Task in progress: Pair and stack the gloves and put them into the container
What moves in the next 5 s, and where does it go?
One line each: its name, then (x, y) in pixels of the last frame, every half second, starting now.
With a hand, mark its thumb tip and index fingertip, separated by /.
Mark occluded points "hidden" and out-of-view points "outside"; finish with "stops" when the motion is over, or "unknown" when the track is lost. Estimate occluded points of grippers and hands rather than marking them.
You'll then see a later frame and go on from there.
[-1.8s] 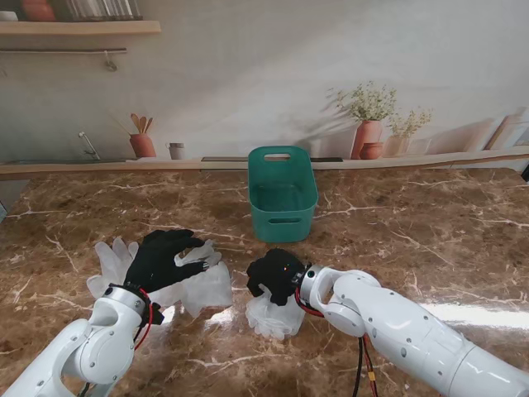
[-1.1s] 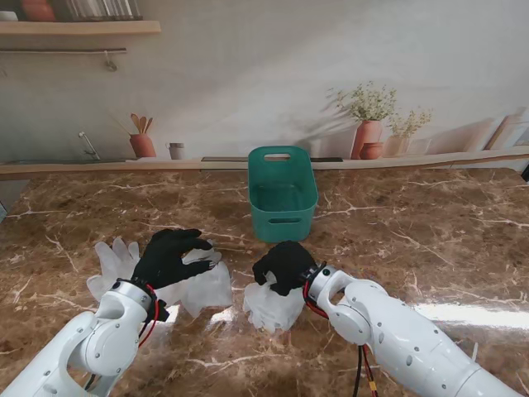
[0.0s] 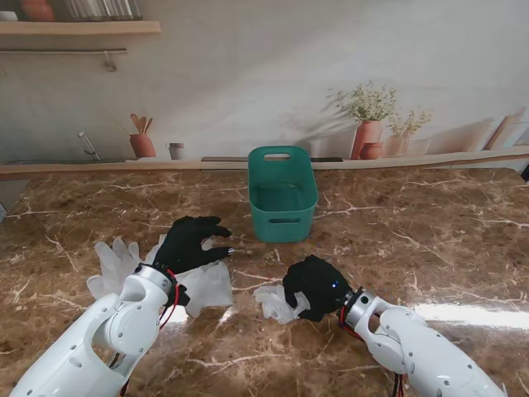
folded pair of translucent white gloves: (283, 303) (283, 284) (282, 266) (280, 226) (281, 192) (281, 187) (277, 199) (276, 212) stops
left black robot hand: (233, 251)/(231, 233) (232, 251)/(229, 234) (230, 252)/(227, 235) (229, 250)/(226, 233) (226, 247)/(224, 230) (224, 246)/(222, 229) (222, 247)/(219, 230) (219, 249)/(217, 232) (215, 253)/(215, 235) (208, 260)/(215, 242) (201, 282)/(214, 263)
right black robot hand: (299, 315)/(293, 306) (296, 297)/(291, 290) (293, 278)/(288, 273) (290, 238)/(285, 235) (289, 203)/(285, 199) (285, 195)/(278, 188) (282, 201)/(269, 185) (288, 202)/(277, 180) (305, 230)/(298, 204) (314, 262)/(309, 235) (313, 272)/(309, 246)

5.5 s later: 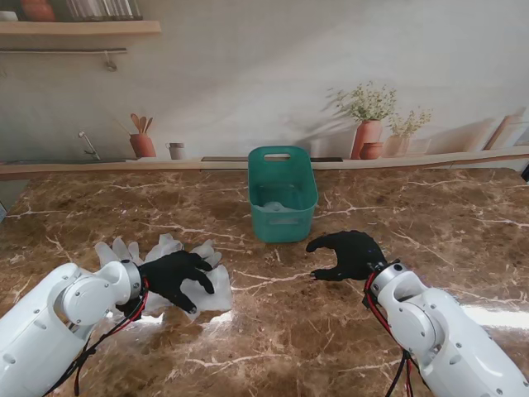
translucent white glove: (204, 288) (198, 295) (220, 289) (224, 300) (229, 311) (234, 312) (248, 298) (262, 286) (265, 281) (265, 283) (263, 304)
left black robot hand: (195, 311)/(212, 292) (203, 302)/(205, 294) (217, 270)/(217, 263) (219, 269)/(220, 262) (221, 268)/(222, 262) (224, 267)/(226, 260) (240, 270)/(243, 252) (254, 271)/(258, 244) (261, 266)/(257, 248) (262, 269)/(255, 252) (254, 289)/(247, 269)
right black robot hand: (312, 275)/(308, 250) (308, 274)/(304, 250) (297, 279)/(300, 261) (283, 298)/(283, 282) (268, 318)/(266, 305) (265, 311)/(262, 305) (271, 289)/(265, 283) (277, 270)/(269, 261) (282, 277)/(271, 247) (276, 283)/(282, 260) (282, 293)/(287, 279)

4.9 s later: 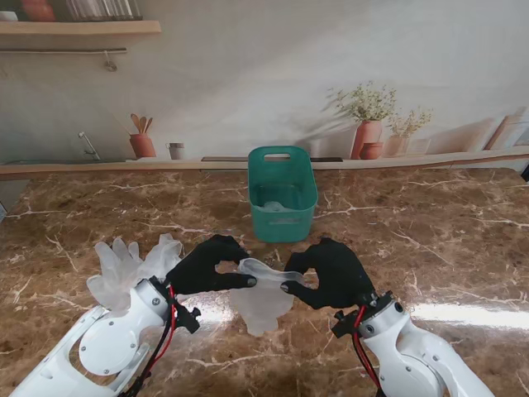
translucent white glove: (264, 295) (259, 347) (262, 360) (269, 326) (269, 320) (269, 314) stops
left black robot hand: (255, 281)/(247, 261) (250, 329)/(249, 308) (253, 329)/(250, 312) (264, 284)/(255, 273) (258, 274)/(255, 260) (253, 265)/(255, 248) (210, 265)/(214, 247) (173, 268)/(184, 248) (162, 262)/(169, 237) (167, 256)/(169, 234) (172, 251)/(173, 237)
right black robot hand: (282, 286)/(287, 271) (284, 332)/(288, 318) (278, 321)/(281, 311) (277, 274)/(281, 265) (283, 267)/(287, 249) (289, 261)/(292, 235) (297, 262)/(301, 234) (299, 263)/(305, 235) stops

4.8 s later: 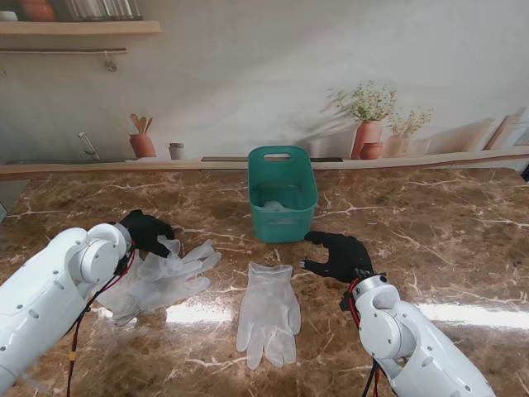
translucent white glove: (160, 267) (163, 265) (200, 258) (224, 258) (235, 266) (241, 274) (248, 281) (256, 291) (261, 297) (264, 296) (266, 295)
left black robot hand: (169, 254)/(173, 237) (175, 246)/(174, 236) (204, 234)/(201, 227) (224, 233)/(220, 225) (233, 239)/(231, 231) (238, 244)/(240, 236) (245, 248)/(246, 241) (242, 243)/(240, 236) (237, 241)/(235, 230) (248, 258)/(250, 233) (258, 275)/(265, 236)
right black robot hand: (301, 264)/(305, 237) (299, 266)/(300, 240) (269, 283)/(275, 242) (255, 286)/(260, 245) (266, 269)/(261, 234) (263, 268)/(243, 235) (253, 279)/(235, 263) (260, 270)/(255, 261) (267, 259)/(267, 246) (265, 260)/(266, 248) (263, 261)/(264, 250)

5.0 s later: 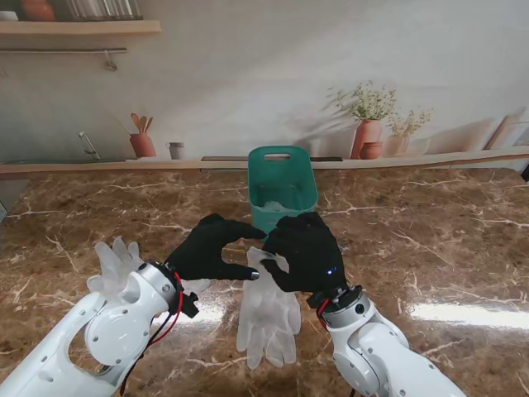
translucent white glove: (266, 295) (261, 290) (264, 292) (264, 305) (262, 321) (260, 337) (264, 324) (268, 313) stops
left black robot hand: (258, 275)/(265, 236) (261, 262)/(254, 244) (262, 262)/(253, 246) (258, 279)/(250, 262) (251, 300)/(244, 282) (245, 321)/(239, 302) (252, 301)/(246, 284) (257, 284)/(250, 267) (247, 279)/(241, 256) (236, 274)/(233, 245) (228, 269)/(225, 237)
right black robot hand: (263, 261)/(264, 250) (266, 264)/(263, 244) (270, 273)/(272, 246) (271, 286)/(277, 261) (271, 301)/(278, 279) (271, 315)/(280, 297) (273, 293)/(283, 278) (275, 274)/(284, 262) (274, 274)/(279, 259) (273, 275)/(274, 256) (271, 279)/(269, 259)

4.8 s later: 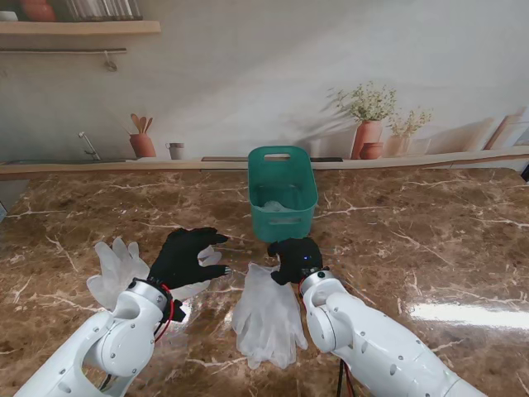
translucent white glove: (269, 316) (269, 316) (268, 320) (269, 315) (270, 310) (270, 296) (266, 308) stops
translucent white glove: (268, 313) (268, 313) (267, 317) (268, 311) (269, 306) (269, 292) (264, 305) (265, 305) stops
left black robot hand: (230, 270)/(227, 238) (225, 266)/(221, 236) (224, 267)/(220, 238) (221, 266)/(218, 239) (221, 265)/(219, 240) (220, 264)/(218, 239) (220, 265)/(217, 240) (220, 265)/(217, 239) (213, 263)/(210, 237) (207, 262)/(205, 238) (207, 263)/(205, 238)
right black robot hand: (273, 275)/(270, 254) (269, 284)/(266, 265) (270, 290)/(264, 278) (272, 280)/(259, 255) (275, 273)/(267, 261) (276, 267)/(269, 257) (275, 311)/(266, 304) (273, 314)/(266, 295) (264, 291)/(235, 288) (258, 300)/(221, 295) (263, 304)/(231, 301)

